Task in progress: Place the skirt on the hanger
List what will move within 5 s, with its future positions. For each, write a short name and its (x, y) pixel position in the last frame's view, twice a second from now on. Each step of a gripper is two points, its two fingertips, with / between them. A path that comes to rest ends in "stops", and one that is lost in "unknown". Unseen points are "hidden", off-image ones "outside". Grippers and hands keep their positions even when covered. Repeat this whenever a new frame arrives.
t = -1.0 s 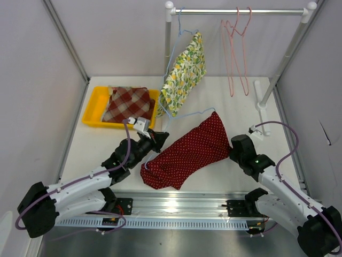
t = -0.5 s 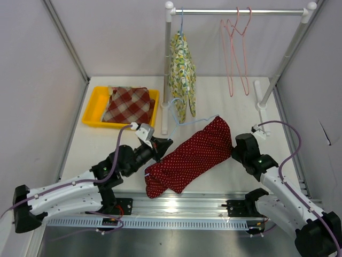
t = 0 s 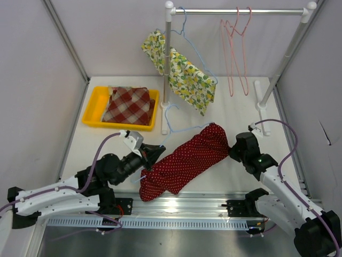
red polka-dot skirt: (185, 162) (178, 154) (156, 141) (153, 160) (170, 155) (194, 124) (194, 104) (189, 100) (195, 90) (193, 66) (197, 78)
light blue wire hanger: (173, 143) (164, 137) (144, 125) (149, 139) (170, 132) (194, 102) (195, 79) (191, 74) (193, 67) (190, 47) (196, 54)
lemon-print skirt: (182, 73) (182, 74) (182, 76) (181, 76) (181, 75) (181, 72) (179, 73) (178, 74) (179, 75) (174, 75) (178, 75)
light blue wire hanger: (186, 49) (186, 50) (186, 50) (184, 50) (182, 50) (181, 49) stops
robot's left gripper: (165, 147)/(165, 147) (160, 139)/(160, 139) (140, 127)/(140, 127) (143, 140)/(143, 140) (176, 141)/(176, 141) (197, 98)/(197, 98) (194, 74)/(194, 74) (194, 72)/(194, 72) (198, 64)/(198, 64) (191, 40)/(191, 40) (197, 54)/(197, 54)
robot's right gripper: (231, 150)/(231, 150) (224, 148)/(229, 151) (228, 145)/(236, 148) (227, 139)/(236, 143) (234, 123)/(243, 127) (234, 107)/(244, 111) (235, 101)/(245, 105) (237, 101)/(247, 105) stops

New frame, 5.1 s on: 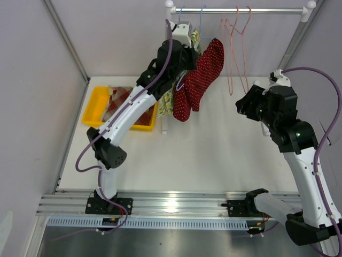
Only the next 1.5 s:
robot's left gripper: (197, 54)/(197, 54) (191, 61)/(203, 64) (159, 79)/(173, 85) (141, 114)/(155, 119)
robot's right gripper: (238, 102)/(249, 106) (238, 105)/(248, 108) (233, 110)/(248, 114) (230, 120)/(248, 124)

